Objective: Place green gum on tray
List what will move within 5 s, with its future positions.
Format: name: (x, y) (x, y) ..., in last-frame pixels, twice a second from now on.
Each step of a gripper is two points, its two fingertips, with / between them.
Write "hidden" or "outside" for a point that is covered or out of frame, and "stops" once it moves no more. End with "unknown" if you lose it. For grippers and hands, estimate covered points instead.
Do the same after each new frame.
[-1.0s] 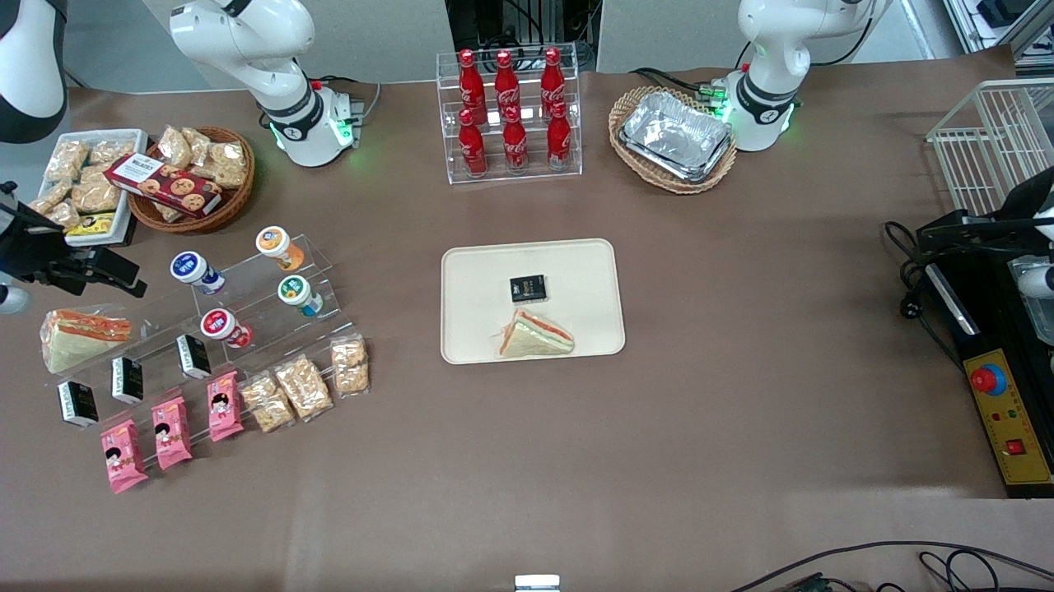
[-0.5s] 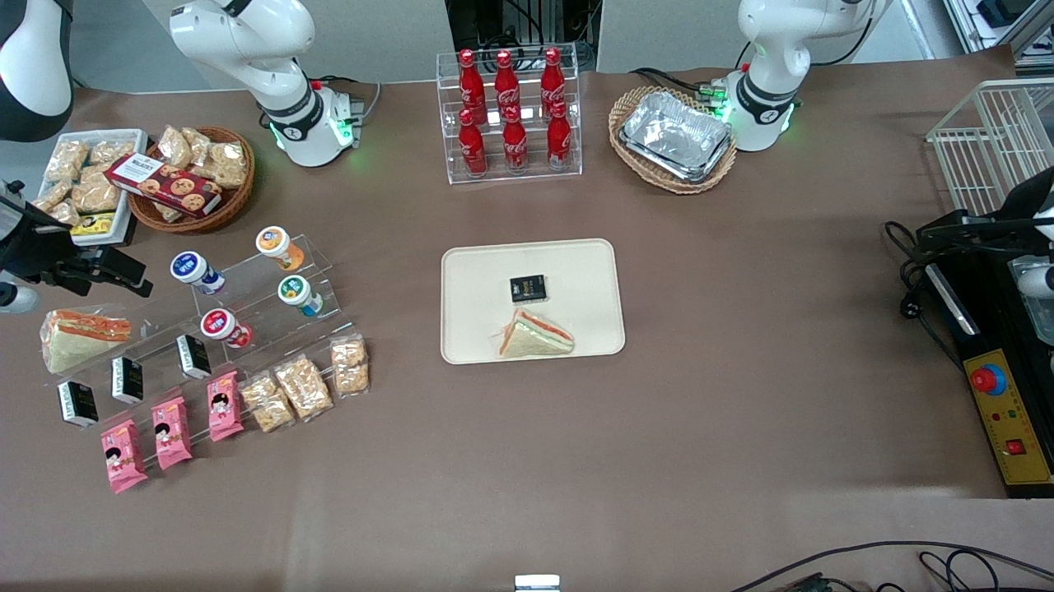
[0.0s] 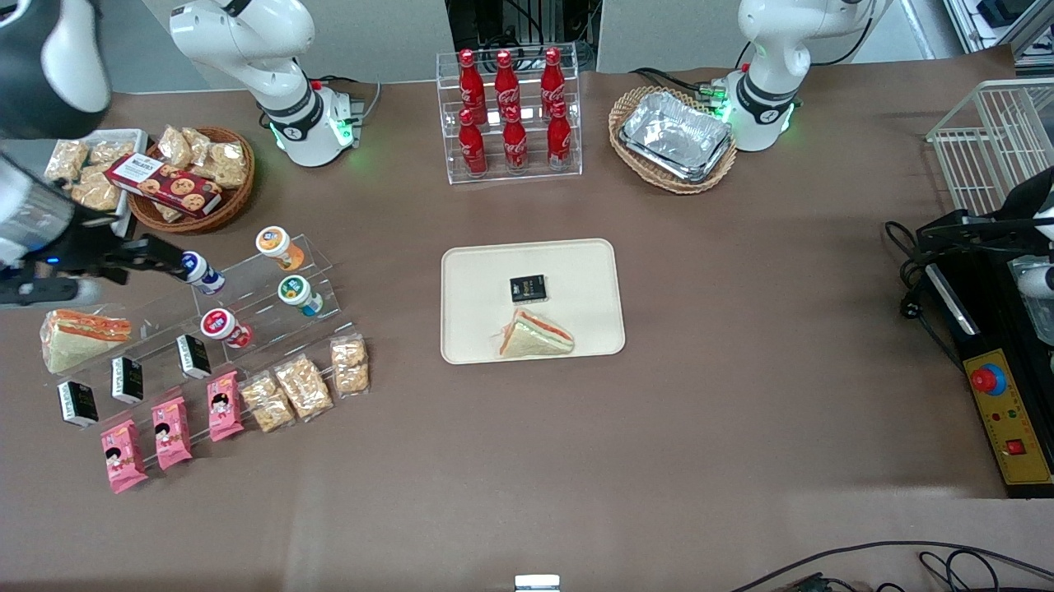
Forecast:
green-lidded gum bottle: (300, 296) (300, 296) (300, 296) (300, 296) (300, 296) (300, 296) (300, 296) (298, 298) (291, 302) (256, 267) (341, 245)
gripper: (129, 280)/(186, 276) (177, 266)/(231, 259) (193, 285)/(245, 280) (223, 306)/(272, 301) (254, 307)/(301, 299) (269, 300)/(314, 292) (275, 301)/(315, 294) (282, 303)/(310, 298) (274, 306)/(302, 301) (232, 266)/(266, 262) (331, 235)/(366, 237)

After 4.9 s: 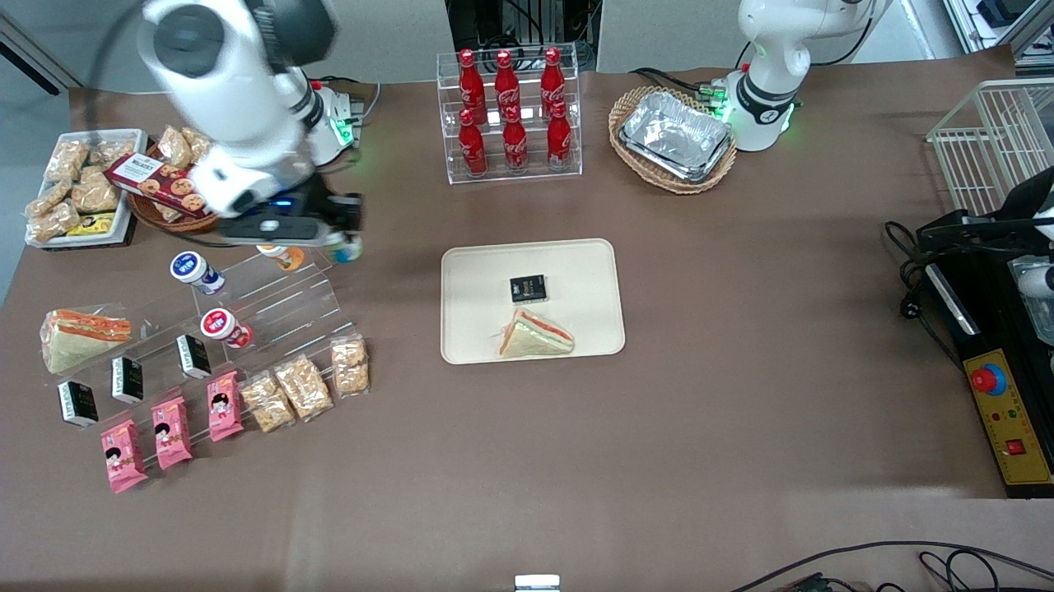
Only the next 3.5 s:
green-lidded gum bottle: (341, 245) hidden hidden hidden hidden (458, 296) stops
gripper: (315, 237)/(350, 238) (417, 268)/(448, 271) (441, 300)/(468, 304) (446, 298)/(474, 303) (428, 295)/(470, 303) (370, 274)/(420, 281) (206, 258)/(262, 263) (98, 262)/(156, 272)

